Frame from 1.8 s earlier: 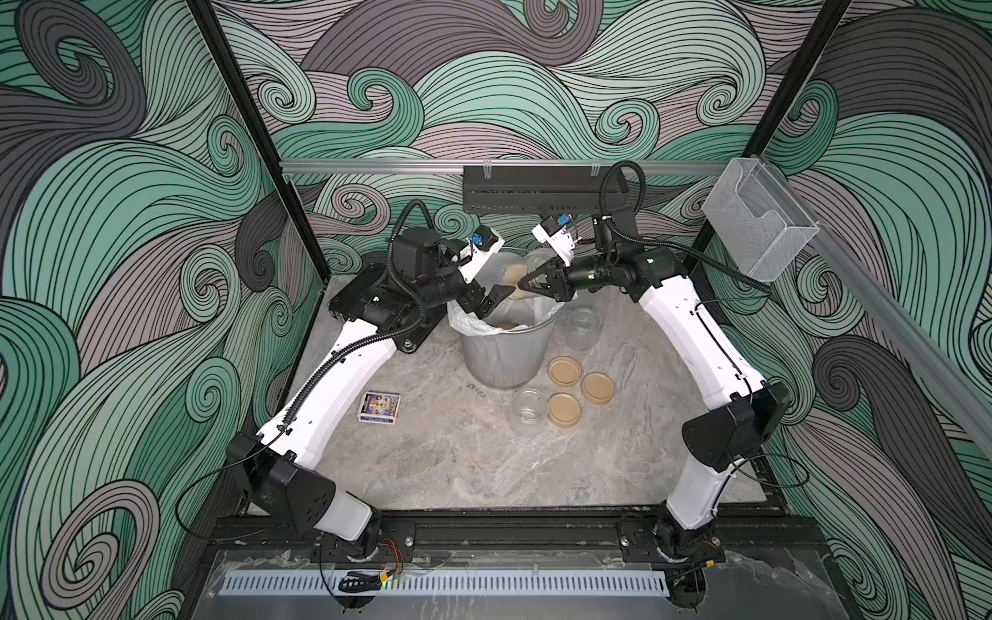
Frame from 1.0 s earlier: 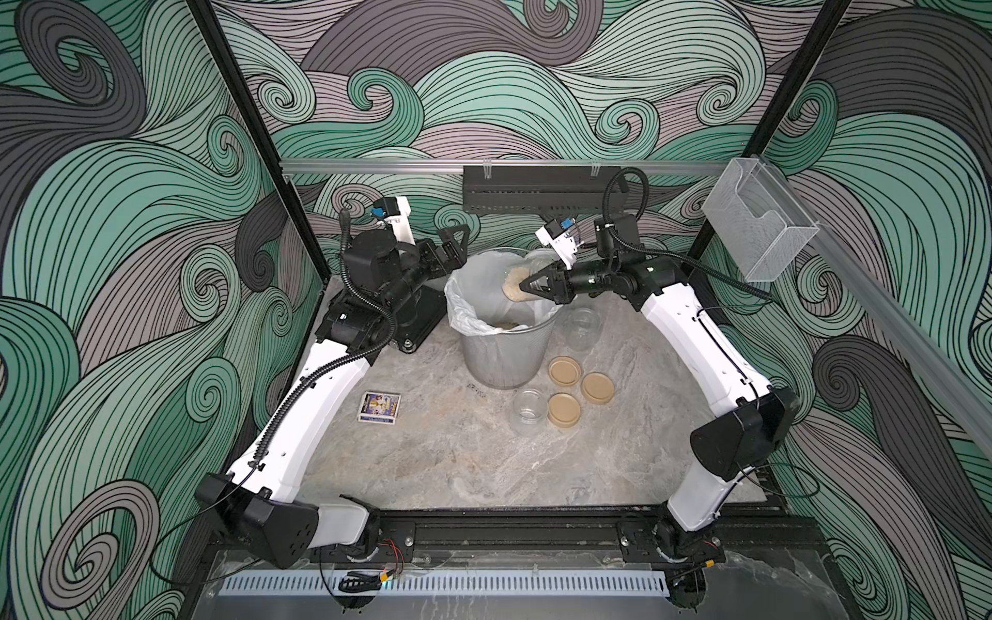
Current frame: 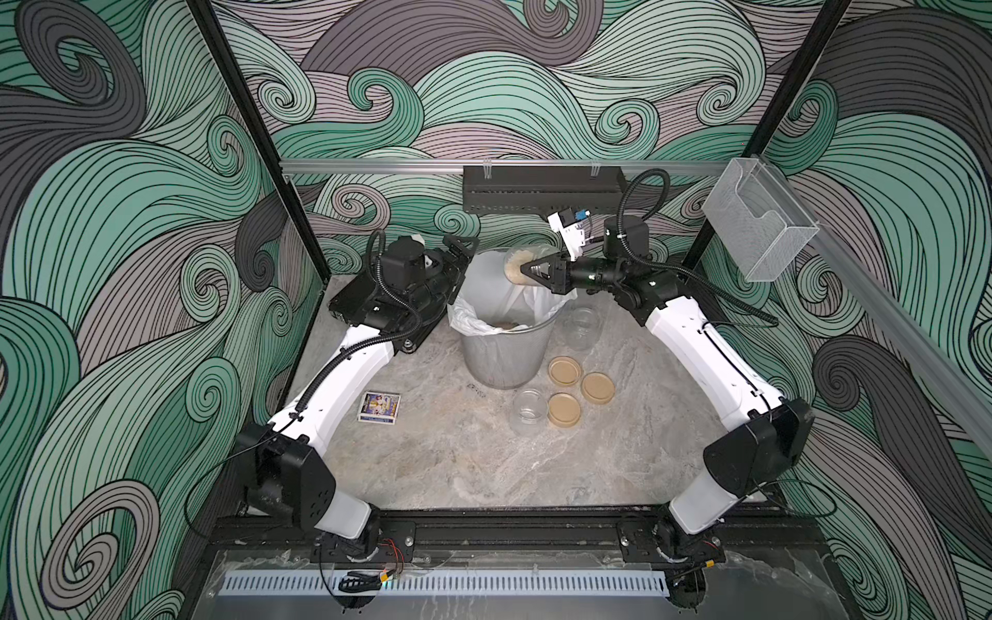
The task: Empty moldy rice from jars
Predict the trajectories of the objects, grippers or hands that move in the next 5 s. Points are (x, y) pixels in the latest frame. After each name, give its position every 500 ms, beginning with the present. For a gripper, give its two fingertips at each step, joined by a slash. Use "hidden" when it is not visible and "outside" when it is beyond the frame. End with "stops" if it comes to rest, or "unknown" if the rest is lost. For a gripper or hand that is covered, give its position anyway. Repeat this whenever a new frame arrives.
clear glass jar: (525, 265) (515, 259) (512, 257) (514, 256) (515, 256) (517, 256) (518, 256) (515, 257) (504, 257) (492, 258) (480, 262)
robot's left gripper: (464, 275)/(477, 242) (483, 280)/(489, 244) (499, 273)/(502, 237) (516, 272)/(515, 235) (521, 266)/(515, 231) (522, 263)/(515, 229) (522, 265)/(518, 232) (517, 264)/(514, 232) (495, 262)/(495, 231) (480, 255)/(485, 226) (462, 260)/(468, 231)
robot's right gripper: (523, 267)/(525, 267) (513, 262)/(515, 261) (509, 262)/(511, 261) (507, 263)/(509, 262) (507, 259)/(509, 258) (507, 258)/(509, 257) (504, 264)/(511, 260) (514, 267)/(524, 261) (550, 277)/(561, 271) (562, 321)/(573, 318) (565, 332)/(577, 329)

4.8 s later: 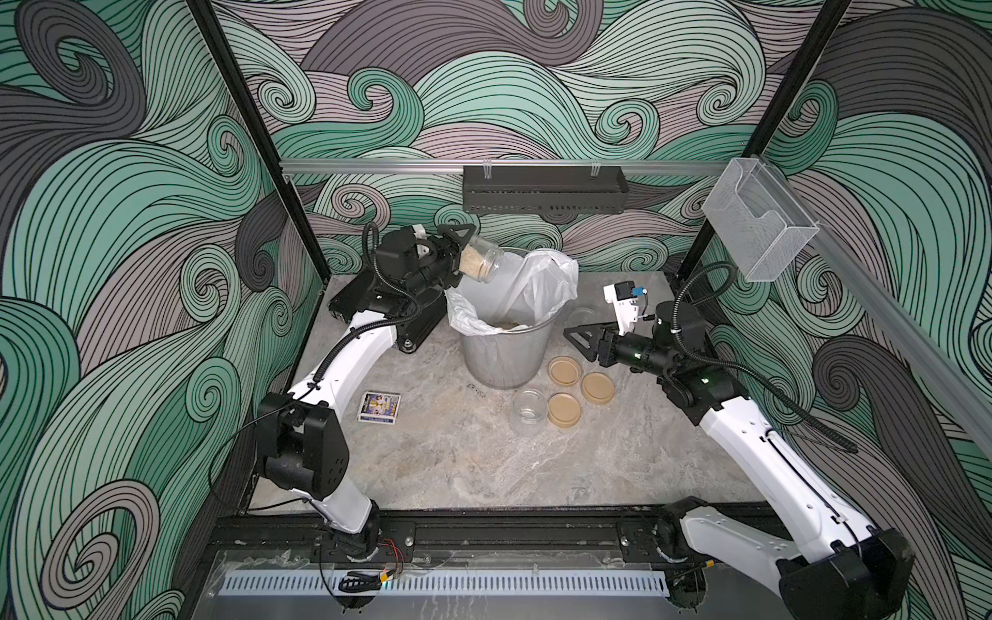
clear glass jar: (482, 260) (476, 264) (470, 268) (465, 272) (467, 273) (469, 274) (475, 272) (484, 271) (492, 271) (501, 271) (503, 275)
robot's left gripper: (467, 257)/(472, 228) (454, 259)/(464, 231) (450, 263)/(462, 237) (446, 267)/(461, 242) (447, 269)/(463, 245) (451, 263)/(468, 240) (457, 262)/(475, 239) (466, 259)/(486, 238) (475, 258)/(496, 238) (482, 254)/(505, 235) (486, 258)/(511, 241)

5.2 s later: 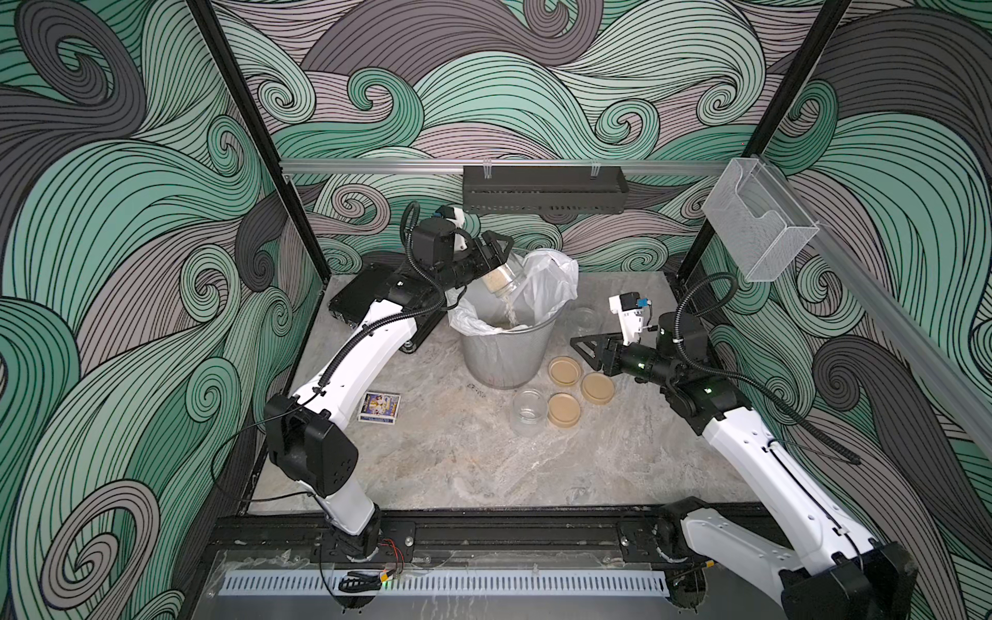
clear glass jar: (504, 276) (498, 279) (493, 281) (494, 283) (516, 295) (516, 293) (507, 283) (479, 276) (483, 276) (494, 269) (502, 265)
robot's left gripper: (485, 258)/(511, 242) (480, 258)/(509, 246) (478, 253)/(511, 248) (478, 251)/(514, 257) (506, 246)/(537, 272) (505, 243)/(535, 270) (485, 237)/(522, 253) (458, 245)/(493, 240) (460, 259)/(489, 244) (474, 259)/(490, 234) (486, 258)/(496, 230)
robot's right gripper: (571, 341)/(584, 339) (570, 342)/(582, 340) (569, 342)/(581, 341) (569, 342)/(581, 341) (569, 342)/(581, 341) (569, 342)/(581, 341) (569, 342)/(581, 341) (569, 342)/(581, 341) (563, 324)/(571, 321) (529, 302)/(536, 293) (508, 289)/(515, 279)

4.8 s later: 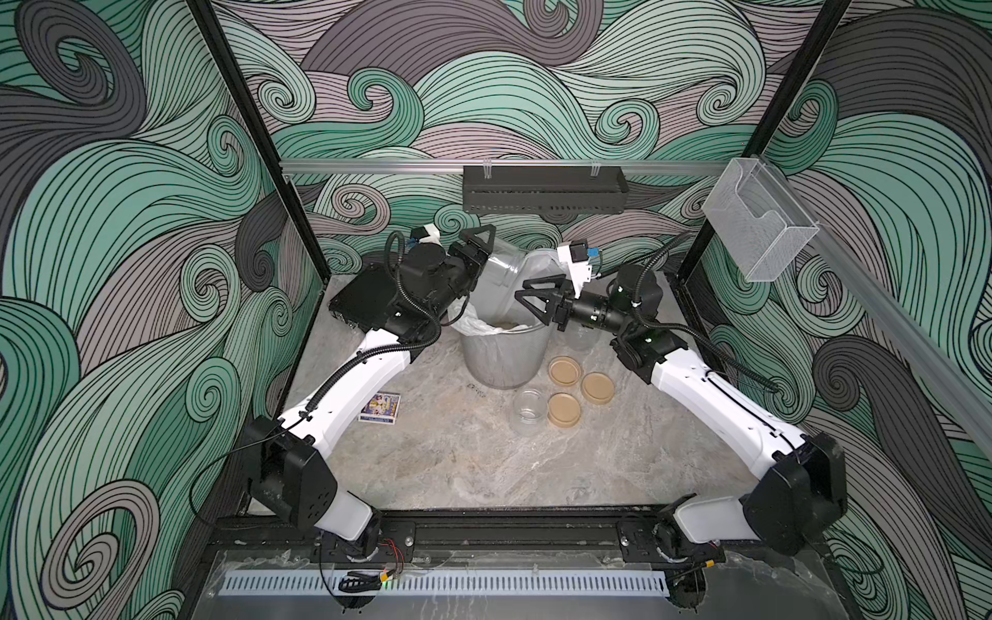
clear glass jar: (501, 265) (504, 266) (508, 266) (509, 269) (507, 271) (502, 268) (476, 326) (468, 391) (470, 414) stops
robot's left gripper: (481, 256)/(493, 229) (493, 262)/(502, 234) (502, 266)/(510, 236) (496, 266)/(509, 234) (466, 250)/(481, 220) (425, 233)/(452, 211) (383, 248)/(420, 230) (359, 260)/(399, 240) (355, 266)/(395, 245) (353, 267)/(393, 246) (354, 274)/(394, 253)
robot's right gripper: (515, 294)/(523, 284) (502, 285)/(509, 275) (499, 278)/(502, 276) (499, 279)/(502, 276) (502, 285)/(504, 283) (503, 286)/(505, 283) (486, 344)/(486, 339) (478, 413)/(478, 407) (476, 438)/(477, 432) stops

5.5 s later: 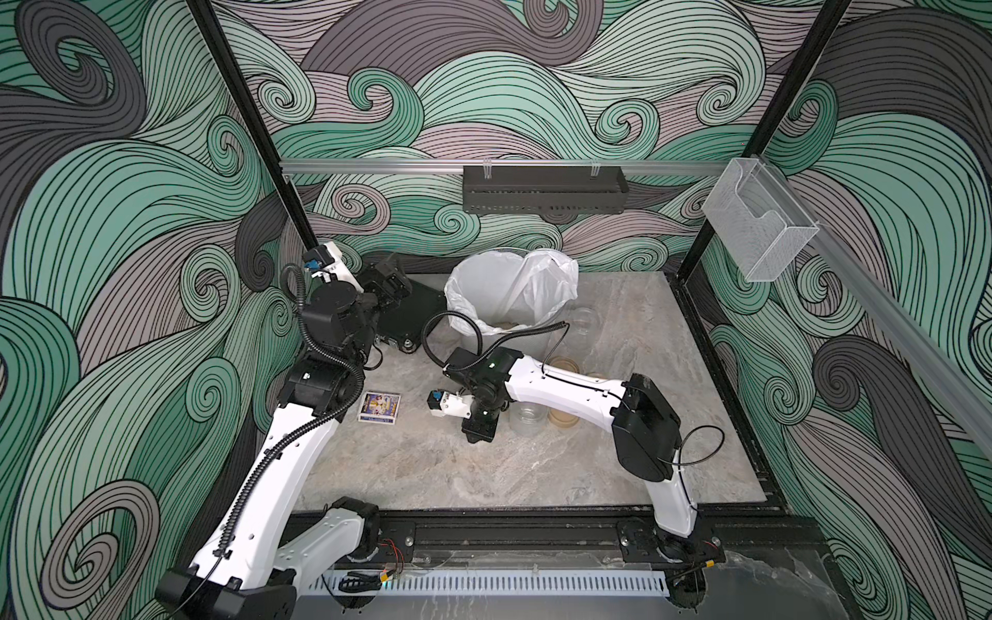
robot's left gripper: (355, 278)/(394, 257) (355, 280)/(393, 259) (353, 280)/(392, 259) (353, 284)/(392, 263) (352, 288)/(391, 268) (349, 292)/(390, 272) (348, 309)/(392, 294) (358, 343)/(399, 337) (350, 369)/(388, 361) stops
robot's right gripper: (473, 439)/(474, 434) (469, 435)/(471, 427) (469, 434)/(472, 422) (479, 428)/(483, 413) (499, 415)/(505, 397) (546, 371)/(560, 354) (592, 346)/(630, 339) (614, 361)/(651, 364) (621, 357)/(658, 362) (615, 356)/(651, 357) (615, 354)/(651, 356)

